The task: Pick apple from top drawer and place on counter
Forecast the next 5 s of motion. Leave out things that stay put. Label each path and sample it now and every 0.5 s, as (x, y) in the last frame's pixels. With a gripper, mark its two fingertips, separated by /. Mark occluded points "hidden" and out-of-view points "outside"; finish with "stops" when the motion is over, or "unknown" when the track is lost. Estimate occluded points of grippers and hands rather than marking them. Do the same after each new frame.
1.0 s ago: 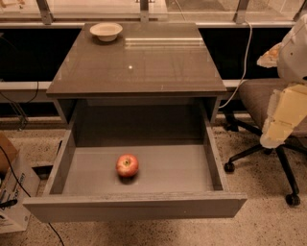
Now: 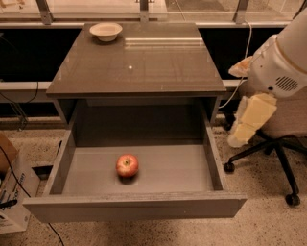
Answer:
red apple: (127, 165) (127, 165) (127, 165) (127, 165) (127, 165) (127, 165) (127, 165) (127, 165) (127, 165) (130, 166) (140, 145)
robot gripper: (233, 143)/(230, 72) (207, 146)/(207, 83) (185, 149)/(185, 93) (182, 151)/(182, 95) (166, 157)/(166, 104) (150, 165)/(152, 116) (138, 173)/(141, 126) (128, 181)/(132, 138) (120, 181)/(124, 149) (123, 176)/(125, 153) (132, 153)/(135, 132)

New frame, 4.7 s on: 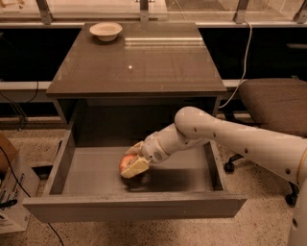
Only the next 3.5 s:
red apple: (130, 166) (144, 134) (158, 103) (168, 75) (166, 66) (161, 65) (155, 65) (154, 66)
robot gripper: (123, 174)/(126, 154) (137, 142)/(139, 121) (151, 110)/(153, 89) (159, 80)/(162, 62) (156, 68)/(160, 56) (151, 62)/(155, 56) (144, 61)/(148, 56) (143, 62)/(147, 56)

